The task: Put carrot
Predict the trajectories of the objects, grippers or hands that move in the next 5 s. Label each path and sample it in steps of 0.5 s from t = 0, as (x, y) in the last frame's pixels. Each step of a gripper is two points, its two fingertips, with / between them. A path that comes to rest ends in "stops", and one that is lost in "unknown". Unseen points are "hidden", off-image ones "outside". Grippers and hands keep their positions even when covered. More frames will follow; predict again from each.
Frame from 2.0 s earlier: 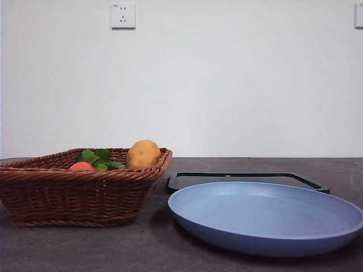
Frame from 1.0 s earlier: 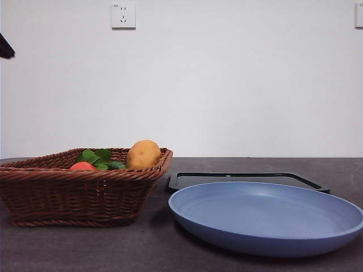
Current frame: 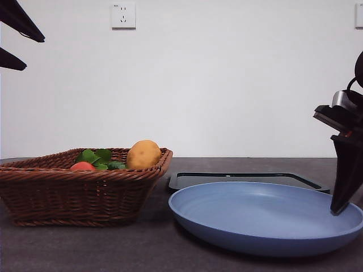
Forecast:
blue plate: (266, 218) (274, 150) (281, 103) (286, 93) (287, 98) (290, 109) (246, 126) (248, 143) (258, 154) (245, 162) (235, 176)
toy carrot with green leaves: (87, 167) (87, 167) (87, 167) (93, 167) (105, 132) (118, 46) (219, 28) (224, 118) (253, 138) (246, 152) (239, 167)
left gripper: (44, 40)/(26, 67) (50, 66)/(24, 90) (88, 142)/(53, 157) (105, 175)/(77, 182) (107, 142)/(85, 144) (128, 53)/(97, 56) (236, 25)/(201, 38) (237, 125)/(205, 127) (261, 60)/(224, 83) (238, 0)/(207, 16) (238, 0)/(207, 13)
right gripper: (335, 213)/(348, 218) (344, 151)/(358, 156) (356, 107)/(362, 112) (362, 95)/(362, 100) (362, 98)/(362, 103) (360, 105)/(362, 110) (318, 129)/(332, 130) (320, 133)/(333, 133) (326, 147)/(337, 148) (297, 158)/(305, 158) (286, 158)/(299, 162)

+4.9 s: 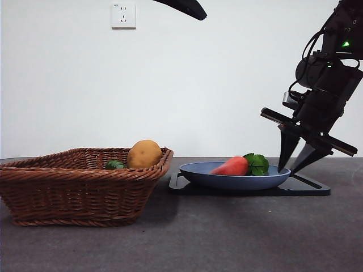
left gripper: (237, 0)/(205, 18) (221, 0)/(192, 6) (121, 0)/(100, 17) (52, 0)/(36, 17) (41, 0)/(24, 8) outside outside outside outside outside outside
right gripper: (280, 172)/(291, 175) (300, 124)/(315, 132) (315, 73)/(327, 92) (324, 45)/(334, 71) (326, 48)/(336, 75) (326, 48)/(336, 75) (326, 48)/(336, 75) (327, 47)/(336, 74) (337, 33)/(347, 59) outside outside

